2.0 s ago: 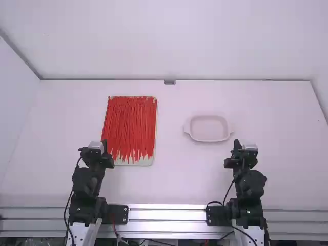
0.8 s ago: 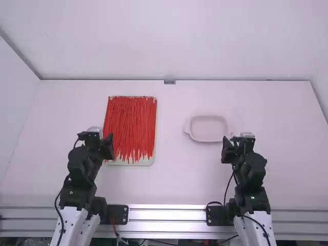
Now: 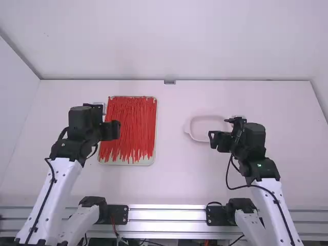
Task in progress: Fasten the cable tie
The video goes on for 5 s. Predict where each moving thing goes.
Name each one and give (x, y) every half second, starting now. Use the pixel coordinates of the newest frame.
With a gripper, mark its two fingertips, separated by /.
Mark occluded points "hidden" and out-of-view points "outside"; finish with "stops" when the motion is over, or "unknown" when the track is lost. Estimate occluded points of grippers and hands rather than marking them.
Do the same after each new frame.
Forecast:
robot's left gripper: (101, 125)/(120, 124) (100, 127)/(122, 125) (105, 126)/(125, 124) (109, 120)/(128, 117) (111, 98)/(130, 96) (115, 104)/(133, 102) (117, 105)/(133, 104) (121, 108)/(130, 107) (121, 106)/(130, 104) (119, 106)/(129, 105) (120, 112)/(129, 110)
robot's right gripper: (210, 132)/(227, 133) (200, 138)/(221, 138) (205, 131)/(227, 131) (195, 124)/(217, 121) (189, 122)/(210, 119) (188, 125)/(210, 122) stops

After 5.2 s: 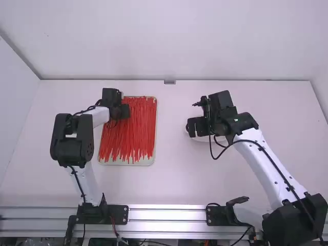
red cable tie: (118, 128) (118, 128) (118, 128) (118, 128) (118, 128) (118, 128) (116, 128) (115, 119) (114, 107) (113, 99) (112, 108)
robot's left gripper: (120, 112)/(129, 111) (121, 105)/(129, 104) (122, 107)/(130, 106) (124, 107)/(129, 106) (124, 107)/(128, 107) (125, 108)/(127, 108) (126, 107)/(126, 107) (125, 92)/(125, 92) (122, 69)/(122, 69) (113, 56)/(113, 56) (109, 69)/(109, 69)
robot's right gripper: (188, 127)/(209, 124) (182, 124)/(202, 120) (180, 123)/(199, 119) (180, 123)/(199, 119) (180, 123)/(199, 119) (180, 123)/(199, 119) (180, 123)/(199, 119) (180, 123)/(199, 119) (177, 117)/(196, 113) (176, 113)/(194, 108) (174, 110)/(192, 104)

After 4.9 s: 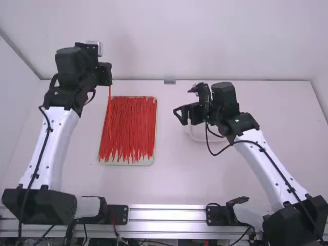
red cable tie: (110, 108) (121, 109) (142, 113) (160, 117) (163, 115) (164, 115) (167, 115) (176, 111) (178, 107) (175, 104) (176, 104)
robot's left gripper: (109, 65)/(110, 65) (117, 77)/(117, 78) (139, 80)/(139, 80) (158, 84)/(158, 84) (160, 82)/(160, 82) (160, 81)/(160, 81) (157, 79)/(164, 82) (144, 65)/(153, 79) (172, 75)/(168, 91) (173, 75)/(172, 84) (177, 78)/(176, 82)
robot's right gripper: (175, 111)/(193, 105) (170, 107)/(187, 100) (159, 104)/(175, 95) (158, 104)/(173, 97) (159, 104)/(168, 100) (163, 103)/(163, 102) (167, 100)/(167, 100) (178, 98)/(178, 98) (176, 97)/(176, 97) stops

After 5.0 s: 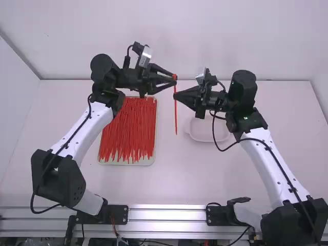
red cable tie: (176, 104) (175, 107) (167, 93) (162, 89) (163, 89) (163, 92) (163, 92) (163, 91) (162, 89) (164, 89) (166, 91)
robot's left gripper: (177, 78)/(176, 82) (177, 78)/(177, 78) (168, 68)/(168, 68) (158, 50)/(158, 50) (161, 55)/(161, 55) (164, 57)/(164, 57) (164, 57)/(164, 57) (163, 56)/(163, 56) (162, 56)/(162, 56) (163, 56)/(163, 56) (167, 58)/(167, 58)
robot's right gripper: (174, 95)/(174, 95) (174, 95)/(175, 94) (173, 105)/(180, 84) (175, 111)/(181, 85) (177, 115)/(178, 87) (171, 116)/(170, 92) (164, 119)/(161, 102) (163, 118)/(161, 111) (162, 115)/(162, 115) stops

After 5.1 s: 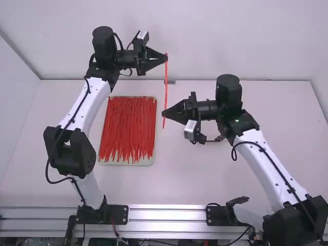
red cable tie: (166, 91) (167, 89) (168, 87) (168, 82) (167, 82) (168, 85) (169, 88) (169, 89) (172, 90) (174, 90) (175, 90)
robot's left gripper: (167, 58)/(167, 58) (167, 58)/(167, 58) (167, 68)/(167, 68) (167, 64)/(167, 64) (168, 65)/(168, 65) (167, 67)/(167, 67) (170, 71)/(170, 71) (171, 76)/(171, 76) (176, 75)/(176, 75) stops
robot's right gripper: (163, 113)/(163, 113) (161, 115)/(161, 115) (165, 107)/(165, 107) (167, 95)/(167, 95) (165, 87)/(165, 87) (167, 90)/(167, 90) (167, 95)/(167, 95) (167, 97)/(167, 97) (167, 96)/(167, 96) (171, 94)/(171, 94) (172, 93)/(172, 93)

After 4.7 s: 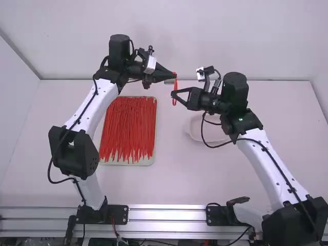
red cable tie: (175, 89) (176, 90) (177, 90) (178, 89) (179, 89) (180, 89) (181, 88) (181, 90) (185, 94) (185, 95) (185, 97)
robot's left gripper: (176, 76)/(176, 76) (178, 78)/(178, 78) (179, 78)/(179, 78) (179, 79)/(179, 79) (182, 81)/(182, 81) (183, 82)/(183, 82) (183, 83)/(183, 83) (183, 83)/(183, 83) (188, 88)/(188, 88) (188, 90)/(188, 90) (188, 92)/(188, 92)
robot's right gripper: (173, 93)/(173, 93) (172, 93)/(172, 93) (172, 93)/(172, 93) (176, 89)/(176, 89) (178, 84)/(178, 84) (178, 82)/(178, 82) (181, 82)/(181, 82) (186, 79)/(188, 82) stops

